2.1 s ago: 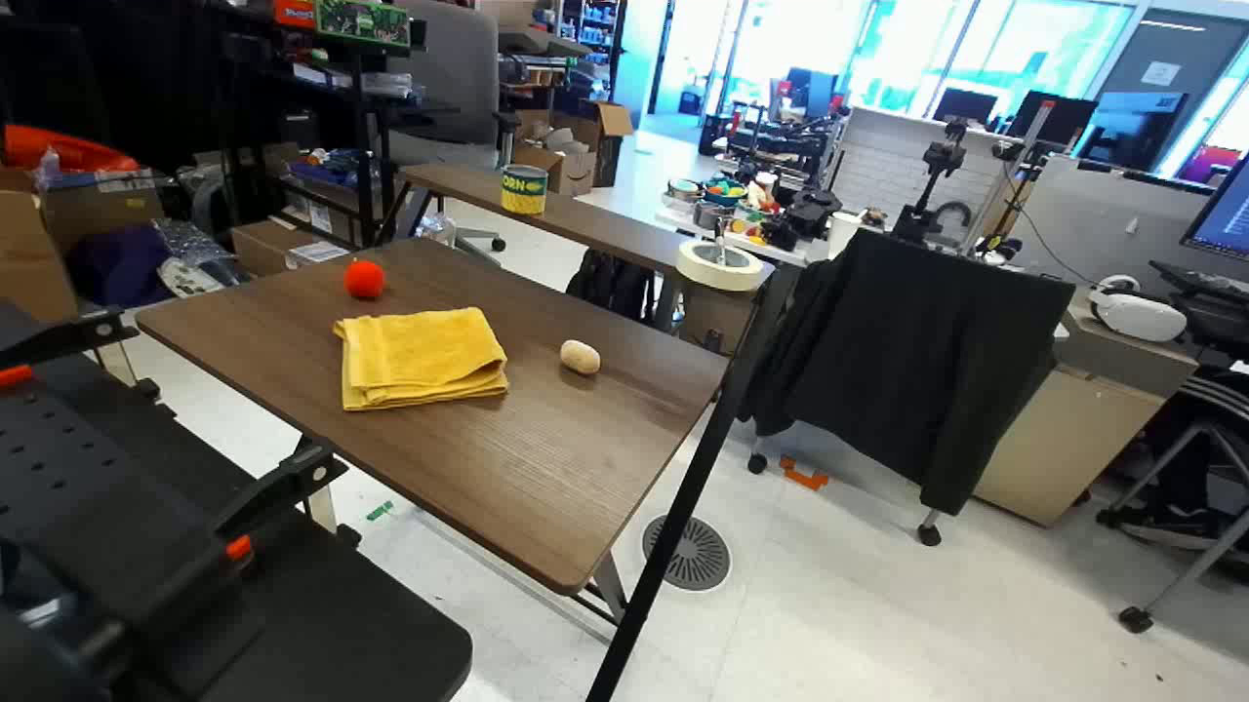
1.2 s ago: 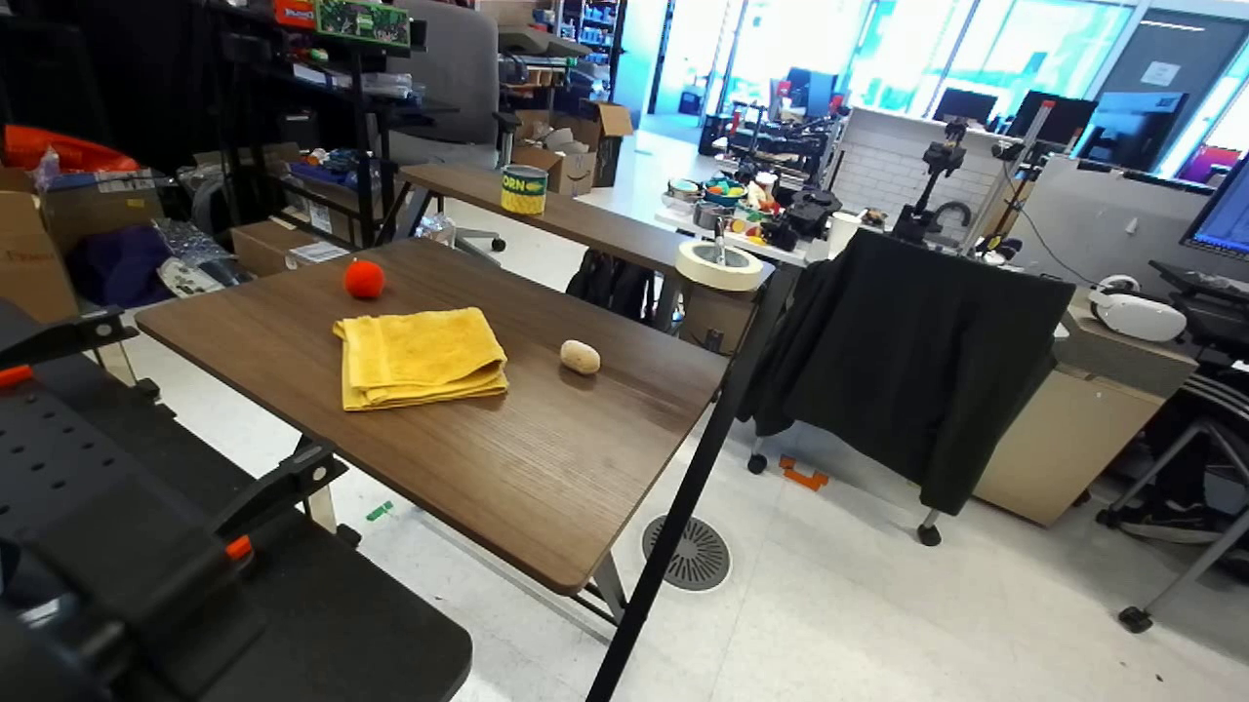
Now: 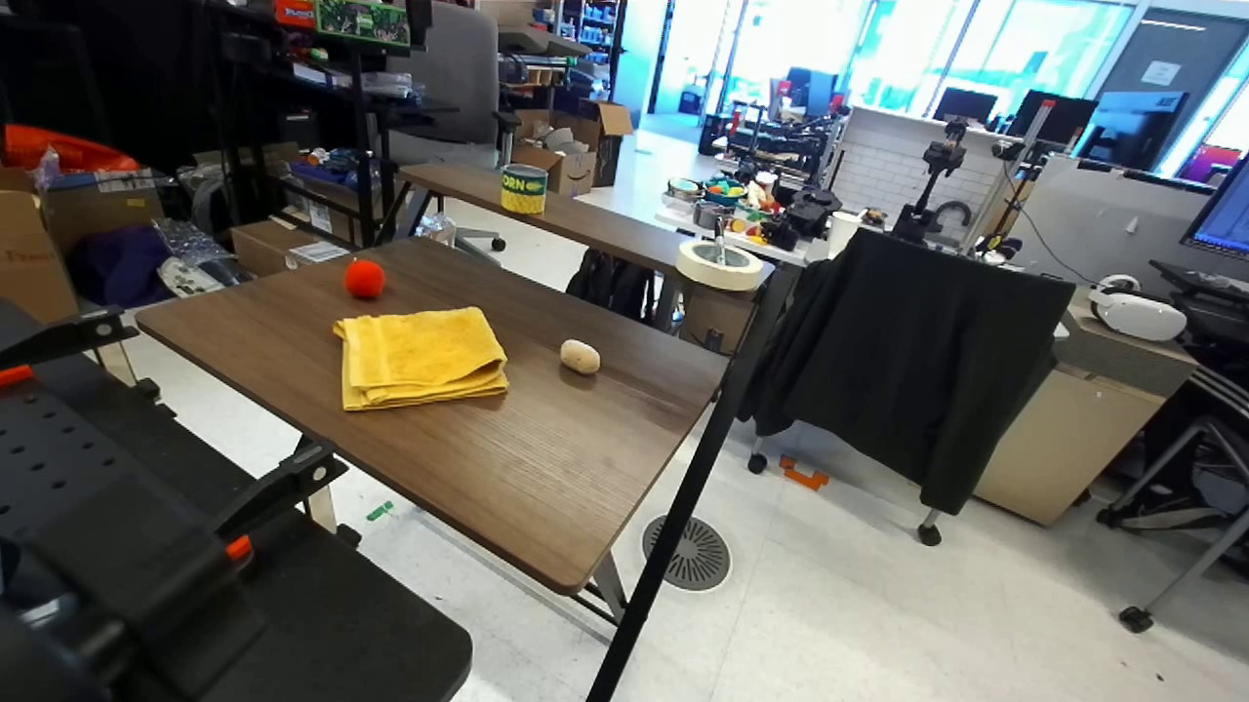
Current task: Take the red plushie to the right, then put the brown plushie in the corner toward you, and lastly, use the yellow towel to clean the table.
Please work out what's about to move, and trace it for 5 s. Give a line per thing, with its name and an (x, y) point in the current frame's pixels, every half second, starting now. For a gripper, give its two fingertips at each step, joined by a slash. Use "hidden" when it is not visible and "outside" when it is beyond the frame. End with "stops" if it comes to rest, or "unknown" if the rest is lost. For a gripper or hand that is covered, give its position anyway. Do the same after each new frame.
red plush tomato: (363, 279) (363, 279) (363, 279) (363, 279) (363, 279) (363, 279) (352, 274) (334, 272) (314, 274) stops
gripper: (424, 30)/outside (371, 176)/(346, 148) (364, 207)/(344, 181) (389, 228)/(346, 202) (398, 236)/(340, 212) (401, 246)/(346, 222) (370, 272)/(325, 248) (365, 271)/(329, 252) (348, 268)/(334, 259) (327, 286)/(293, 262) (318, 295)/(294, 278)

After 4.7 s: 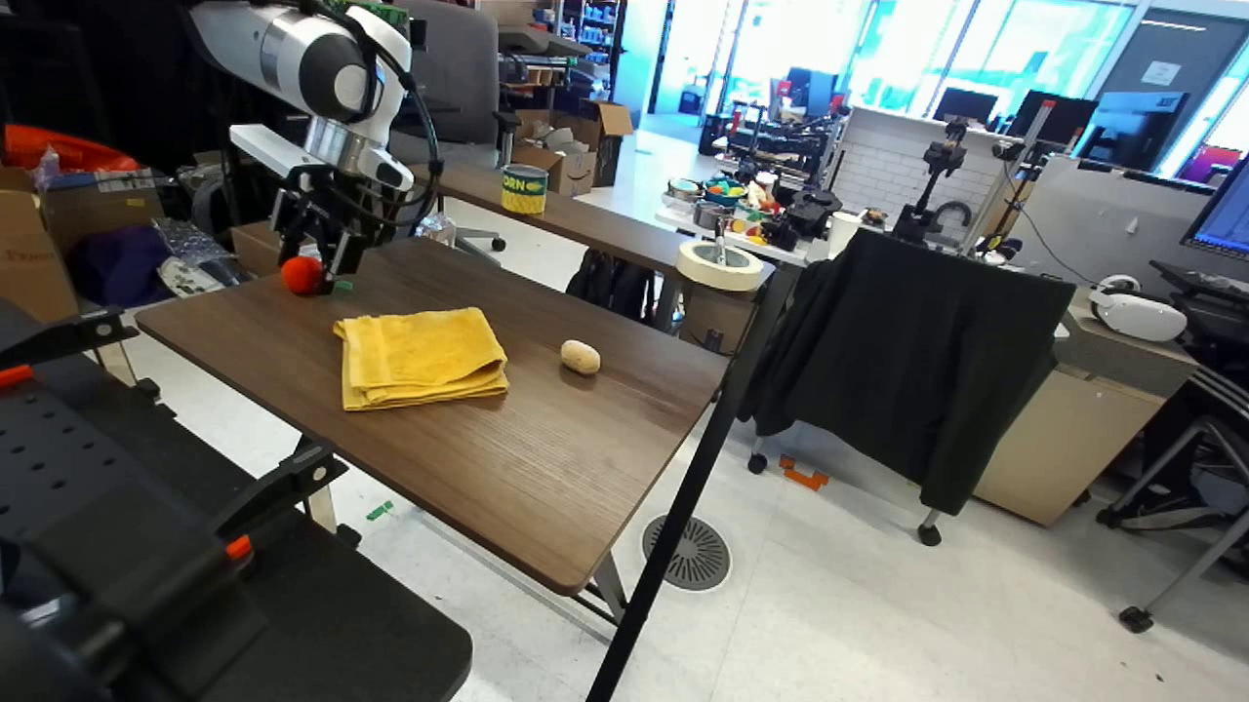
red plush tomato: (304, 277) (325, 268) (455, 228) (524, 277) (593, 325) (657, 371) (641, 379) stops
gripper: (323, 293)/(287, 268) (325, 288)/(308, 276) (464, 246)/(451, 237) (641, 312)/(627, 302) (688, 376)/(675, 364) (669, 388)/(657, 377) (652, 395)/(638, 380) (650, 397)/(621, 363) (624, 389)/(594, 350) (603, 377)/(573, 333) (582, 383)/(557, 343)

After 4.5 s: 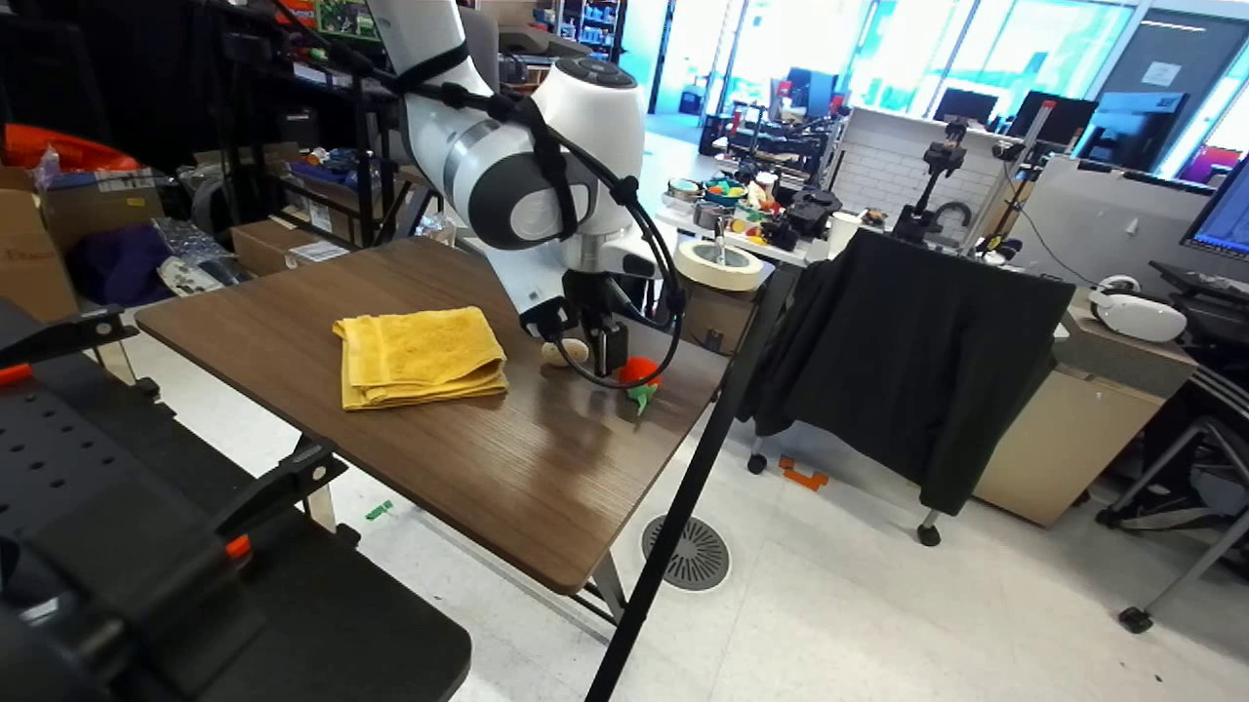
brown plush potato: (566, 353) (565, 363) (563, 374) (551, 380) (497, 372) (516, 401) (547, 436) (578, 472) stops
gripper: (602, 376)/(571, 333) (581, 383)/(557, 345) (572, 378)/(564, 364) (570, 402)/(561, 393) (518, 384)/(507, 381) (468, 382)/(459, 384) (496, 417)/(490, 410) (583, 496)/(578, 484) (607, 482)/(597, 467) (609, 494)/(572, 447) (545, 423)/(501, 366)

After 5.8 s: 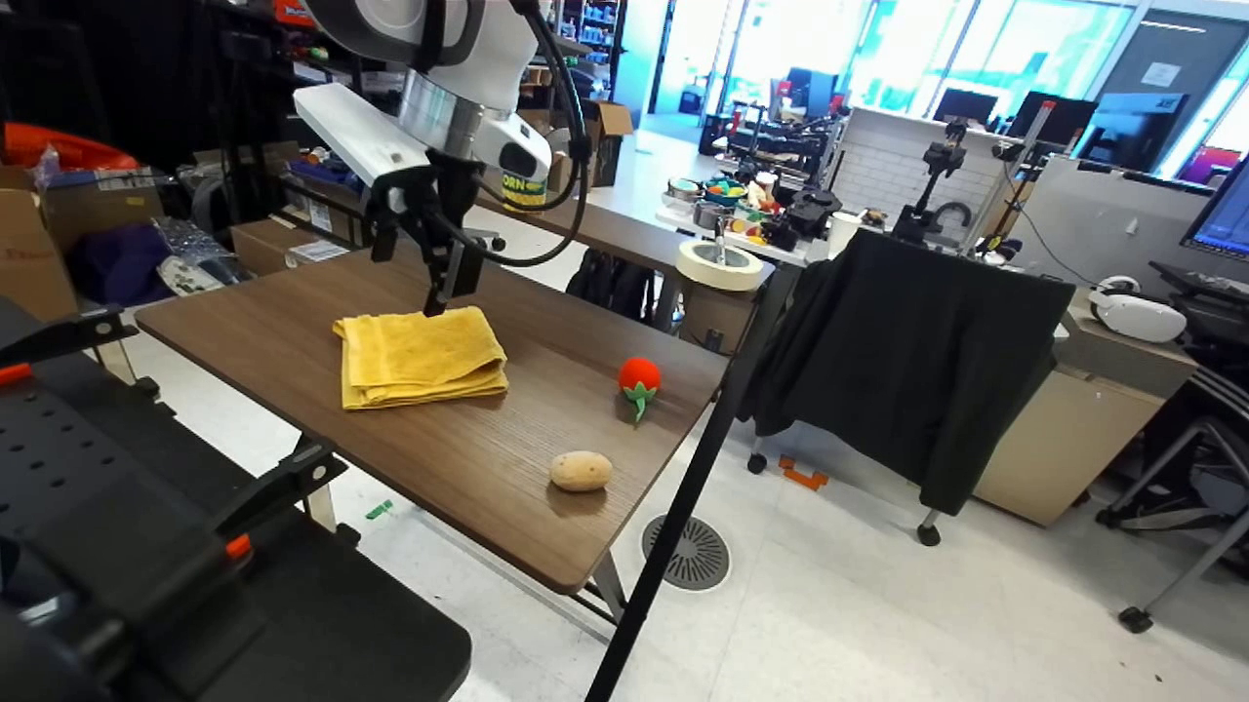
yellow towel: (420, 359) (420, 359) (420, 359) (427, 368) (446, 378) (423, 357) (319, 308) (304, 296) (387, 319) (444, 339) (464, 343)
gripper: (432, 314)/(383, 266) (446, 314)/(403, 267) (418, 341)/(380, 304) (426, 382)/(391, 346) (459, 407)/(430, 369) (428, 367)/(408, 326) (290, 298)/(262, 265) (296, 303)/(264, 277) (395, 332)/(370, 304) (454, 358)/(437, 320) (467, 293)/(444, 256)

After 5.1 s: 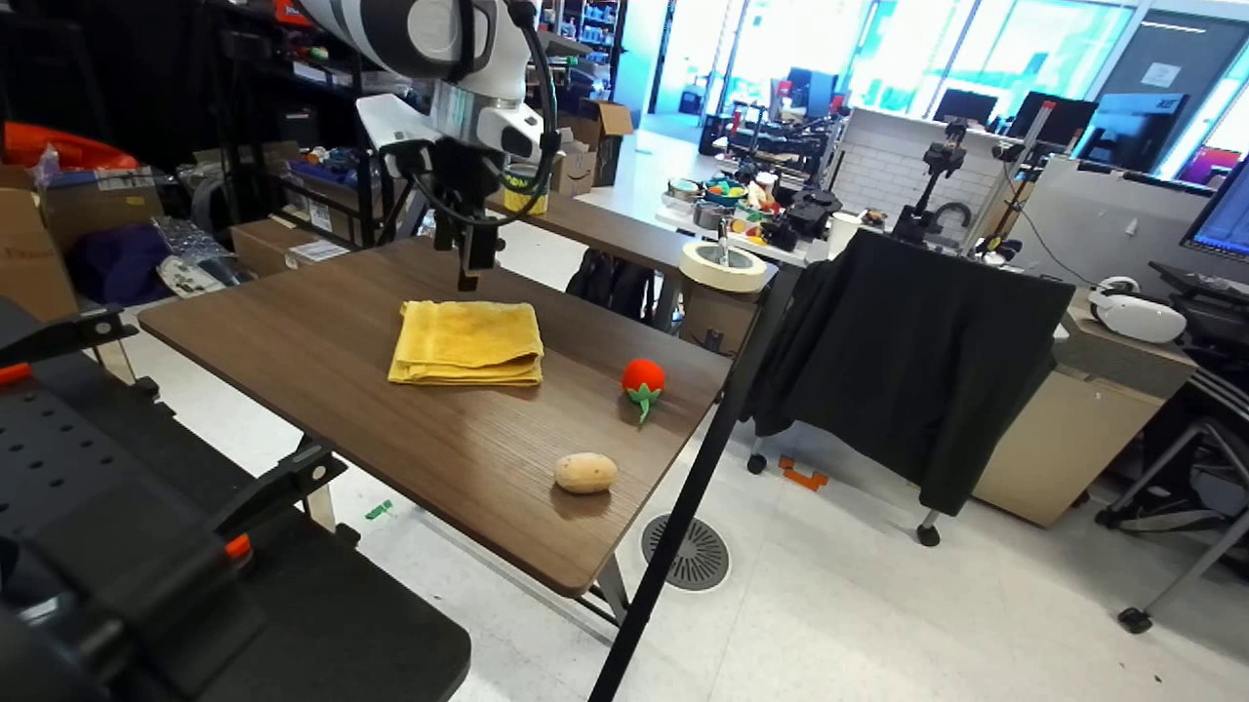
yellow towel: (466, 343) (466, 341) (466, 340) (461, 323) (455, 304) (452, 288) (492, 306) (532, 324) (439, 330) (238, 335) (221, 395)
gripper: (467, 291)/(444, 254) (476, 353)/(455, 314) (479, 376)/(461, 334) (532, 415)/(519, 375) (544, 388)/(538, 350) (444, 330)/(438, 299) (454, 326)/(444, 299) (537, 373)/(529, 340) (457, 381)/(432, 345) (289, 383)/(244, 346) (278, 468)/(224, 431)

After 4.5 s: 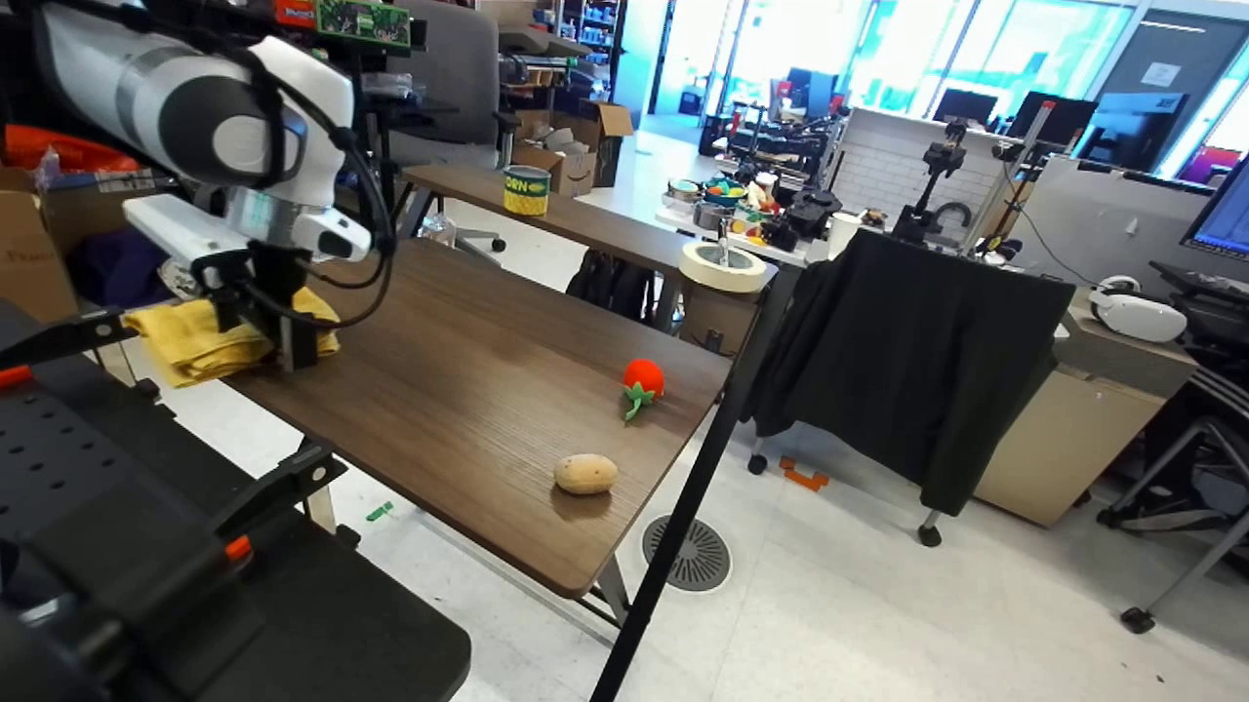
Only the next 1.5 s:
yellow towel: (224, 335) (221, 399) (246, 417) (234, 415)
gripper: (275, 385)/(228, 348) (285, 475)/(233, 437) (314, 505)/(274, 452) (306, 332)/(293, 303)

